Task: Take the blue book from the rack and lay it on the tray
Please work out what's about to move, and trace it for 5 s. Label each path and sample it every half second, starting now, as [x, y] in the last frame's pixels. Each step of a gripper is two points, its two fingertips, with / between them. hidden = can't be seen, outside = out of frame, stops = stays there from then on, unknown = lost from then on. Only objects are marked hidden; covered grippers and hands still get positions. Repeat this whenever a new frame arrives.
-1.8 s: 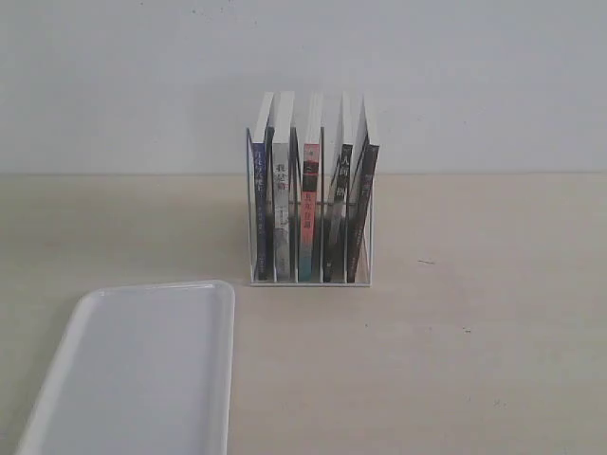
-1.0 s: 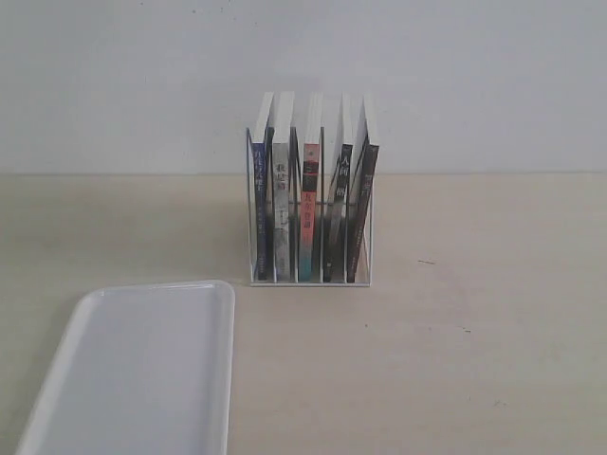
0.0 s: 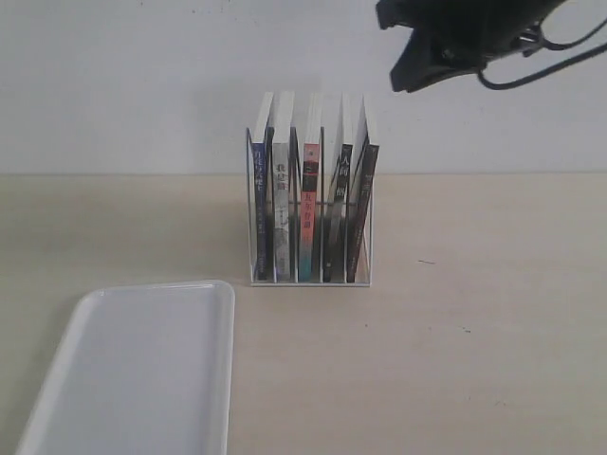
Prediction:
dark brown book: [361, 192] [361, 192] [361, 192] [361, 192] [364, 192] [368, 174] [371, 140] [378, 123] [377, 135] [369, 176] [367, 191]
robot's right gripper: [395, 80]/[403, 81] [344, 104]/[366, 106] [351, 119]/[373, 120] [351, 121]/[373, 121] [353, 133]/[366, 133] [356, 125]/[365, 125] [367, 63]/[377, 63] [377, 45]/[388, 45] [377, 51]/[387, 52] [363, 111]/[372, 111] [347, 124]/[382, 126]

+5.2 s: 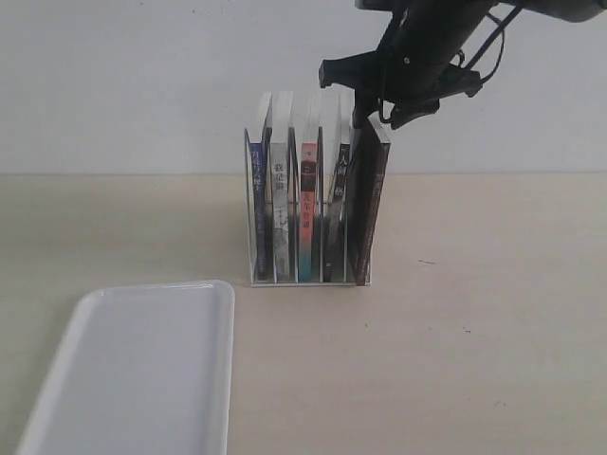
red and teal book: [307, 192] [307, 192] [307, 192] [307, 192] [310, 191] [315, 186] [321, 156] [324, 134] [321, 153] [318, 172] [316, 182]
robot's right gripper: [348, 121]/[386, 123] outside/[344, 4] [275, 117]/[314, 114] [284, 125]/[317, 121] [289, 139]/[310, 136] [292, 136]/[308, 135] [305, 87]/[322, 87] [312, 52]/[330, 52] [306, 65]/[324, 64] [300, 126]/[317, 125] [285, 131]/[323, 128]

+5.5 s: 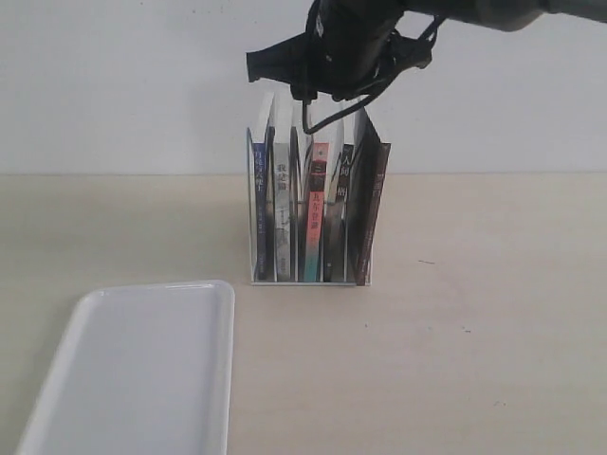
blue book with crescent moon: [263, 192] [263, 192] [263, 192] [263, 192] [262, 192] [264, 188] [268, 165] [268, 131] [274, 89] [242, 73] [201, 120]
robot's right gripper: [296, 97]/[338, 94] [210, 99]/[255, 98] [210, 123]/[252, 120] [223, 127]/[264, 123] [220, 140]/[260, 136] [238, 149]/[253, 147] [249, 127]/[260, 126] [247, 69]/[259, 67] outside outside outside

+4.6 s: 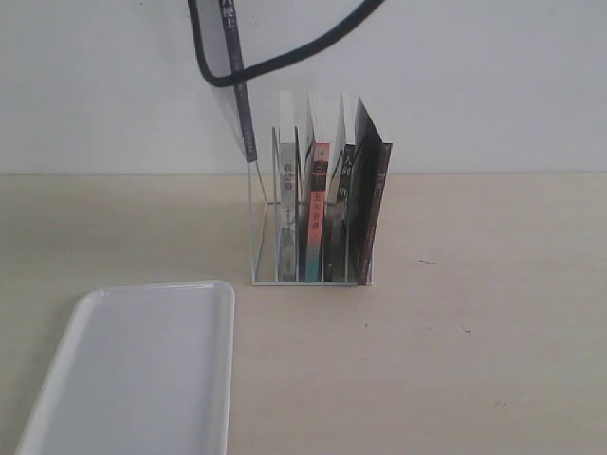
blue book with crescent moon: [234, 71] [193, 133] [151, 194] [110, 256] [116, 284] [120, 300] [123, 302] [119, 317] [116, 332] [118, 348] [125, 364]
robot's right gripper: outside outside outside/[8, 76] [15, 223]/[21, 205] [46, 245]/[52, 228] [58, 291]/[63, 276] [94, 294]/[98, 279] [114, 310]/[118, 295] [133, 367]/[147, 318] [123, 351]/[142, 299] [110, 278]/[142, 223]

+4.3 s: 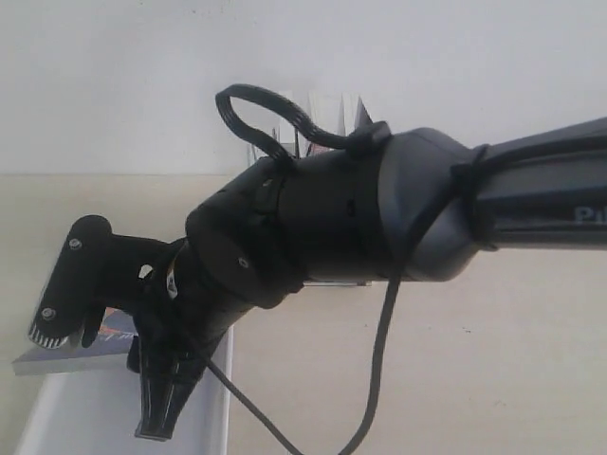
blue book with crescent moon: [116, 342] [123, 358] [130, 373] [134, 382] stops
robot's right gripper: [138, 375]/[153, 324] [117, 323]/[141, 269] [163, 206]/[206, 146] [468, 211]/[495, 142] outside outside/[542, 433] outside outside outside outside outside

